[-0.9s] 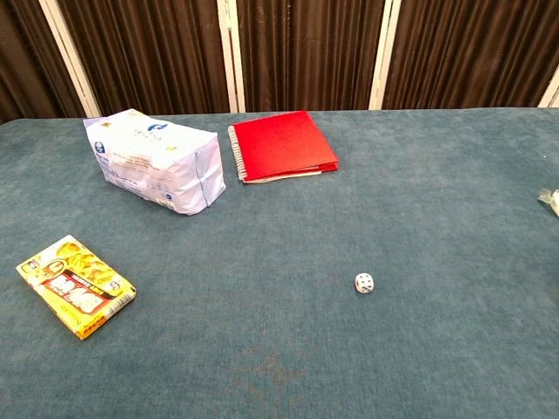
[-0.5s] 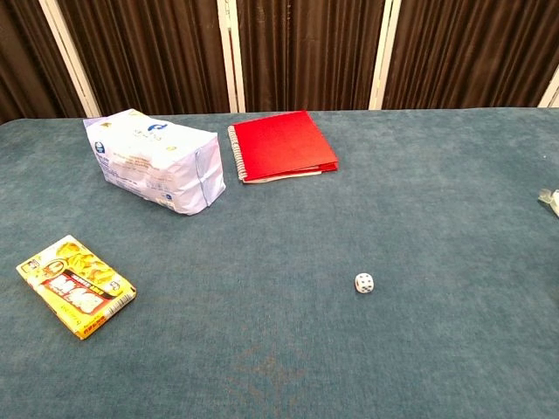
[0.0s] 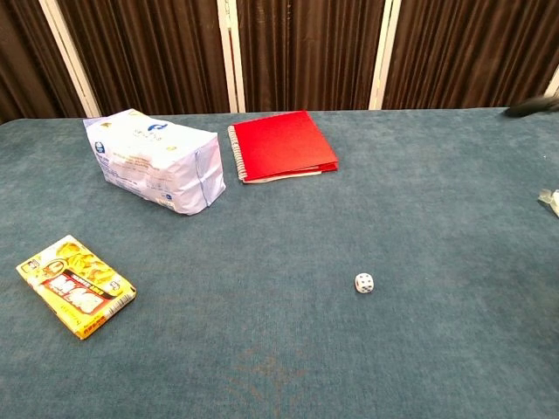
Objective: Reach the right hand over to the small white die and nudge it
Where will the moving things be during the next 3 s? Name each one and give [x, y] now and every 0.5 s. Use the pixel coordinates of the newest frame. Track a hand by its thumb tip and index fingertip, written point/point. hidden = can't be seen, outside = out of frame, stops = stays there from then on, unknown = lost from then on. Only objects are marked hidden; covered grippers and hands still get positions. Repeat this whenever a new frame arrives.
right robot hand: [557, 188]/[504, 113] [438, 278]/[362, 220] [426, 308]/[357, 260] [432, 323]/[363, 275] [429, 330]/[360, 283] [438, 346]/[363, 295] [446, 347]/[367, 292]

